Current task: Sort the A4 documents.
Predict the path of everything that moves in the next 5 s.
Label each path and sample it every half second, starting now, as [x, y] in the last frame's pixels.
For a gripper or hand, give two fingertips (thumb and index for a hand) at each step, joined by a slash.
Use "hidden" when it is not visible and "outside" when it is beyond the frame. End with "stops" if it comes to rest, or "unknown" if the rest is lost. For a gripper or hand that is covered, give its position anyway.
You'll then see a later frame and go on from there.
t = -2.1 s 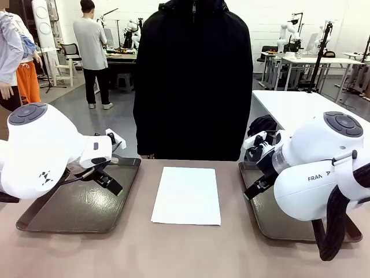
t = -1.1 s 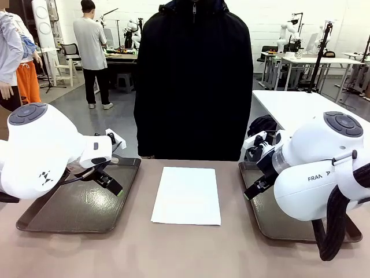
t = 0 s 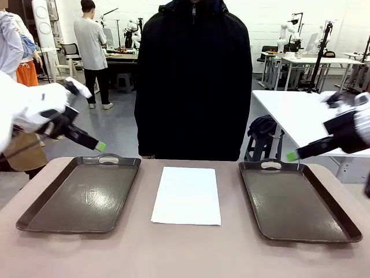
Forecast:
white A4 sheet: [187, 196] [187, 196] [187, 196] [187, 196] [187, 196] [187, 196] [188, 197] [188, 197] [187, 197] [187, 195] [193, 177]
hand on the left: [154, 158]/[151, 163] [153, 158]/[150, 162] [154, 157]/[151, 162] [153, 146]/[152, 151] [153, 132]/[152, 138] [158, 123]/[158, 130] [174, 175]/[162, 179] [174, 174]/[161, 179] [170, 173]/[161, 175] [166, 172]/[161, 171] [165, 164]/[161, 164]
hand on the right: outside outside outside outside outside [224, 136]/[224, 140] [208, 176]/[218, 182] [199, 175]/[213, 182] [200, 175]/[214, 182] [201, 175]/[215, 182] [207, 166]/[215, 169]
robot's left gripper: [103, 148]/[86, 136] [68, 128]/[54, 121] [60, 135]/[48, 125] [54, 142]/[43, 129] stops
robot's right gripper: [304, 152]/[288, 158] [333, 129]/[320, 135] [332, 130]/[320, 137] stops

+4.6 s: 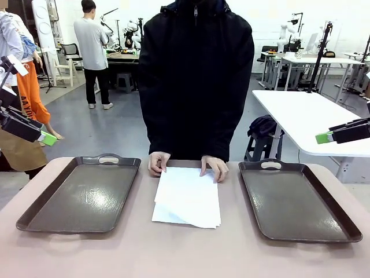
white A4 sheet: [188, 195] [194, 172] [191, 164] [192, 163] [193, 162] [192, 162] [188, 164] [184, 166] [180, 168] [176, 171] [178, 171]
hand on the left: [165, 171]/[161, 171] [165, 162]/[161, 163] [173, 158]/[169, 159] [179, 156]/[173, 158] [184, 154]/[177, 156] [186, 153]/[179, 156] [186, 154]/[180, 156] [185, 155]/[180, 157] [181, 155]/[177, 158] [175, 156]/[172, 158] [175, 155]/[172, 158]
hand on the right: [201, 175]/[215, 182] [209, 164]/[215, 166] [216, 161]/[221, 162] [215, 159]/[221, 161] [214, 158]/[221, 159] [223, 156]/[230, 160] [244, 155]/[253, 162] [266, 153]/[276, 165] [270, 152]/[284, 165] [262, 151]/[281, 163] [259, 149]/[278, 161]
robot's right gripper: [331, 132]/[319, 139] [331, 132]/[319, 139] [331, 132]/[319, 139] [331, 132]/[319, 139] [331, 132]/[319, 139] [331, 132]/[319, 139] [331, 132]/[319, 139] [331, 132]/[319, 139] [331, 132]/[319, 139] [329, 132]/[317, 138] [291, 148]/[278, 142]

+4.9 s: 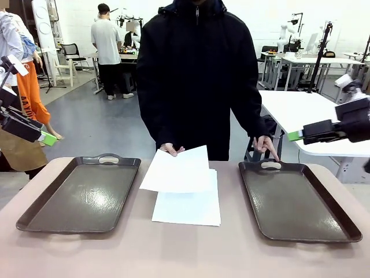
white A4 sheet: [178, 171] [176, 170] [179, 171] [184, 173] [186, 174] [186, 174] [185, 174] [185, 174] [186, 176] [188, 178] [191, 181]
hand on the left: [176, 156]/[172, 158] [174, 154]/[171, 156] [176, 154]/[172, 156] [178, 156]/[173, 158] [178, 156]/[174, 158] [178, 156]/[174, 158] [178, 156]/[174, 158] [178, 156]/[174, 158] [179, 154]/[176, 157] [180, 152]/[179, 155] [182, 149]/[182, 153]
robot's right gripper: [301, 142]/[288, 138] [253, 168]/[241, 156] [231, 181]/[220, 165] [209, 178]/[201, 160] [206, 181]/[199, 162] [204, 176]/[199, 162] [200, 173]/[199, 169] [199, 173]/[199, 171] stops

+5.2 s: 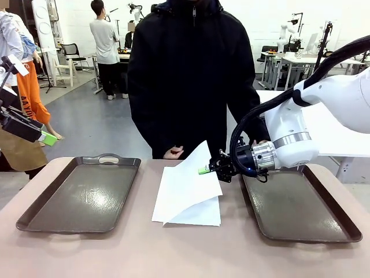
white A4 sheet: [192, 182] [201, 178] [211, 175] [261, 166] [270, 168] [277, 186] [284, 188] [288, 193] [289, 197] [288, 199] [288, 200]
hand on the left: [182, 148]/[183, 152] outside outside outside outside outside outside [156, 159]/[153, 163] stops
hand on the right: [258, 149]/[277, 161] outside outside outside outside [260, 152]/[276, 160] [261, 152]/[277, 160] [262, 152]/[277, 160] [263, 151]/[277, 159] [254, 153]/[265, 160] [239, 156]/[245, 161]
robot's right gripper: [199, 173]/[199, 173] [199, 173]/[199, 173] [214, 165]/[214, 165] [259, 158]/[259, 157] [269, 158]/[269, 158] [285, 174]/[285, 174] [296, 180]/[296, 180] [300, 187]/[300, 187] [303, 193]/[301, 191] [309, 196]/[301, 189] [320, 197]/[304, 187]

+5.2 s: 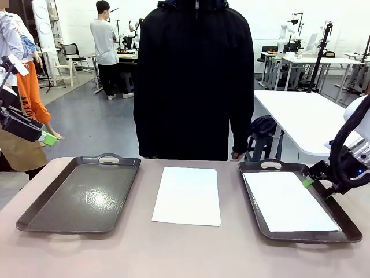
hand on the left: [156, 159]/[153, 163] [156, 158]/[153, 163] [156, 158]/[152, 162] [155, 158]/[151, 162] [154, 158]/[150, 162] [153, 158]/[150, 163] [155, 155]/[152, 160] [156, 152]/[155, 157] [162, 154]/[158, 158] [172, 163]/[160, 168] [178, 170]/[162, 173]
hand on the right: [234, 158]/[237, 162] [232, 159]/[236, 162] [231, 158]/[234, 162] [229, 158]/[232, 162] [227, 159]/[230, 163] [223, 159]/[227, 163] [221, 154]/[224, 159] [218, 148]/[220, 154] [214, 149]/[219, 155] [206, 162]/[219, 168] [202, 170]/[219, 175]
robot's right gripper: [322, 195]/[305, 185] [322, 195]/[304, 185] [323, 195]/[305, 185] [323, 195]/[305, 185] [323, 195]/[305, 185] [329, 150]/[315, 146] [340, 134]/[339, 136] [348, 131]/[351, 136] stops

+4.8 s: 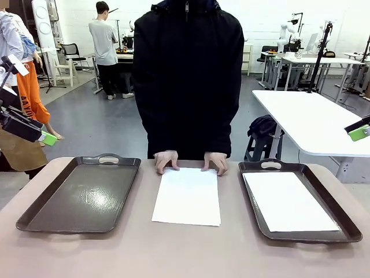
white A4 sheet: [188, 196] [188, 196] [188, 196] [188, 196] [188, 195] [179, 173] [176, 166] [175, 162] [177, 159] [183, 158] [188, 157]
hand on the left: [179, 169]/[162, 173] [177, 170]/[162, 174] [175, 171]/[162, 174] [173, 173]/[162, 175] [168, 170]/[161, 170] [160, 156]/[154, 158] [156, 152]/[150, 154] [157, 149]/[151, 152] [160, 147]/[155, 150] [145, 147]/[137, 152] [129, 146]/[118, 155]
hand on the right: [202, 170]/[219, 175] [201, 170]/[219, 176] [201, 171]/[218, 177] [200, 171]/[217, 178] [203, 170]/[218, 175] [201, 156]/[210, 167] [195, 150]/[203, 154] [197, 150]/[204, 152] [201, 150]/[207, 153] [205, 148]/[212, 151] [209, 146]/[217, 149]

